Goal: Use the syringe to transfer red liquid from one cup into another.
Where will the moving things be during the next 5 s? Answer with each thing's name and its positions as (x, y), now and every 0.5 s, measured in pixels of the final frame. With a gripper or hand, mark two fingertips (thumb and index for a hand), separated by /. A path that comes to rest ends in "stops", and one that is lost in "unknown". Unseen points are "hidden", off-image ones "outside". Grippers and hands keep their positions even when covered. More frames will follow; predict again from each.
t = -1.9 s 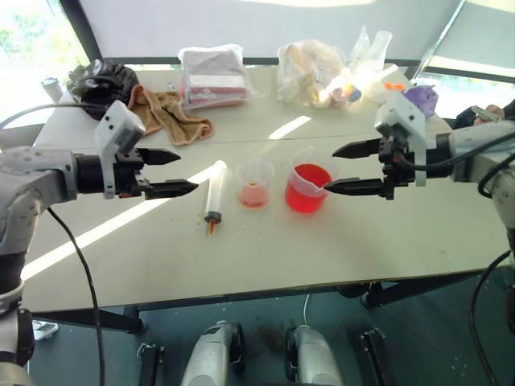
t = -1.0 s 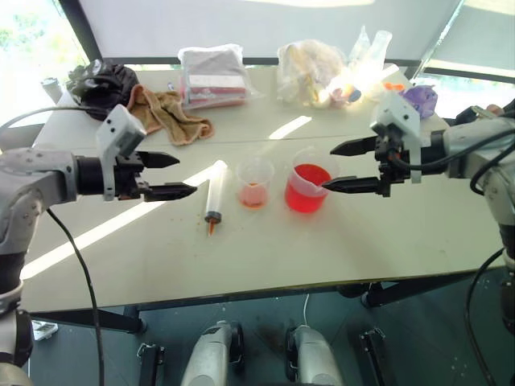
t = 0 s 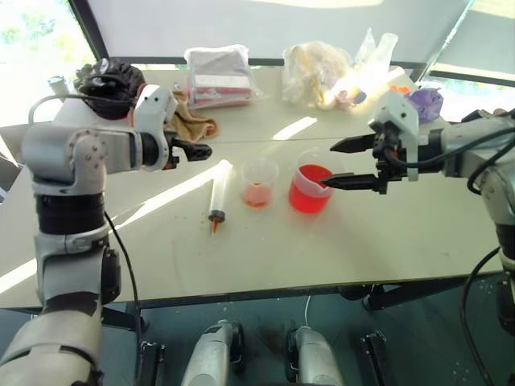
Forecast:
clear plastic syringe with orange tip: (220, 193) (220, 193) (220, 193) (220, 193) (214, 187) (226, 92) (323, 55) (339, 100) (333, 140) (333, 148) (333, 150)
left gripper: (211, 152)/(204, 148) (224, 170)/(204, 164) (235, 187)/(206, 182) (234, 195)/(206, 191) (224, 188)/(208, 185) (241, 95)/(232, 91) (344, 58)/(318, 47) (358, 104)/(334, 92) (349, 142)/(329, 129) (349, 150)/(329, 136) (349, 152)/(329, 139)
right gripper: (320, 181)/(329, 150) (321, 184)/(332, 152) (321, 186)/(333, 154) (322, 187)/(335, 155) (322, 187)/(334, 155) (323, 165)/(339, 133) (347, 134)/(372, 104) (374, 89)/(404, 68) (356, 94)/(390, 80) (344, 109)/(380, 96) (346, 111)/(361, 105)
human hand: outside outside (498, 113)/(488, 123) (498, 113)/(487, 125) (499, 113)/(487, 125) (499, 113)/(488, 122) outside (495, 132)/(488, 142) outside outside (504, 117)/(493, 128)

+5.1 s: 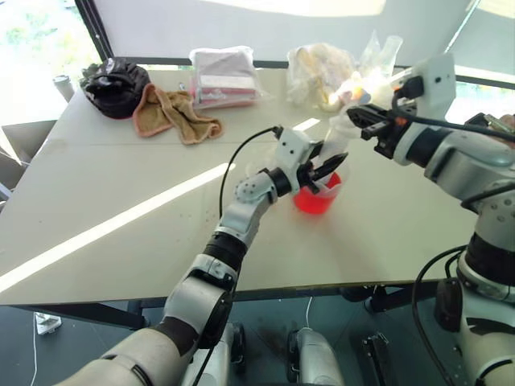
clear plastic syringe with orange tip: (333, 150) (331, 143) (329, 141) (330, 141) (331, 141) (331, 137) (322, 100) (283, 70) (274, 109) (273, 115) (270, 116)
left gripper: (348, 153)/(329, 140) (347, 144)/(327, 132) (343, 145)/(323, 133) (344, 147)/(324, 134) (343, 148)/(324, 136) (343, 145)/(324, 134) (338, 105)/(315, 96) (303, 73)/(275, 66) (289, 116)/(266, 108) (287, 121)/(266, 113) (285, 122)/(263, 114)
right gripper: (347, 111)/(356, 107) (346, 100)/(352, 96) (347, 94)/(352, 90) (349, 92)/(354, 88) (349, 92)/(355, 89) (357, 93)/(365, 91) (381, 86)/(390, 83) (356, 94)/(364, 92) (326, 82)/(334, 79) (294, 69)/(301, 66) (286, 67)/(291, 62)

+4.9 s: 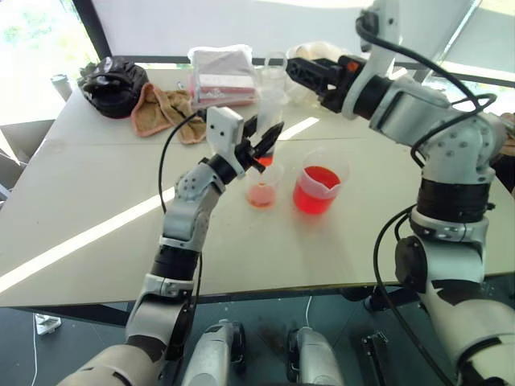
clear plastic syringe with orange tip: (270, 116) (273, 119) (277, 122) (276, 125) (275, 126) (274, 128) (274, 131) (269, 125) (264, 118) (259, 111) (244, 127)
left gripper: (284, 121)/(262, 113) (288, 124)/(266, 116) (292, 128)/(271, 118) (290, 130)/(269, 120) (288, 130)/(268, 121) (288, 132)/(268, 122) (287, 134)/(267, 124) (283, 127)/(261, 119) (278, 118)/(254, 114) (274, 109)/(248, 108) (257, 120)/(236, 118)
right gripper: (285, 65)/(289, 60) (291, 73)/(298, 70) (283, 73)/(290, 70) (281, 71)/(287, 67) (280, 71)/(285, 67) (279, 79)/(284, 75) (278, 89)/(283, 86) (285, 96)/(291, 93) (295, 105)/(301, 101) (305, 113)/(311, 109) (313, 124)/(320, 121)

